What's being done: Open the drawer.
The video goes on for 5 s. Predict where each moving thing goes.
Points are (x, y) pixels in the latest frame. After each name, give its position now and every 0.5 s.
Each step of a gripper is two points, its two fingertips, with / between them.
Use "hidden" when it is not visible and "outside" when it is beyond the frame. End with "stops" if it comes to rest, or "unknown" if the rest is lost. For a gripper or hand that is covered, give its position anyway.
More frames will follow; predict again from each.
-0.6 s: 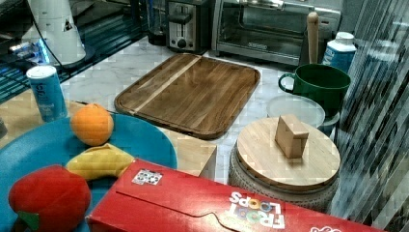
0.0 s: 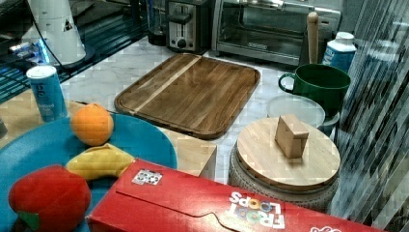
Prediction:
robot gripper: outside outside (182, 47)/(203, 35) (163, 63)/(188, 51) (132, 91)/(161, 79) (110, 113)/(143, 100) (125, 112)/(155, 98) (141, 111)/(167, 97) (149, 115)/(173, 101) (141, 126)/(167, 114) (127, 128)/(156, 118)

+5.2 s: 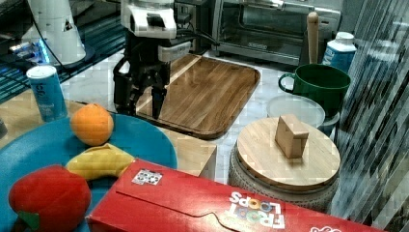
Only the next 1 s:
wooden drawer with black handle: (116, 142) (126, 133) (137, 124)
robot gripper: (126, 129)/(155, 119) (141, 123)/(171, 113) (156, 117)/(187, 108)

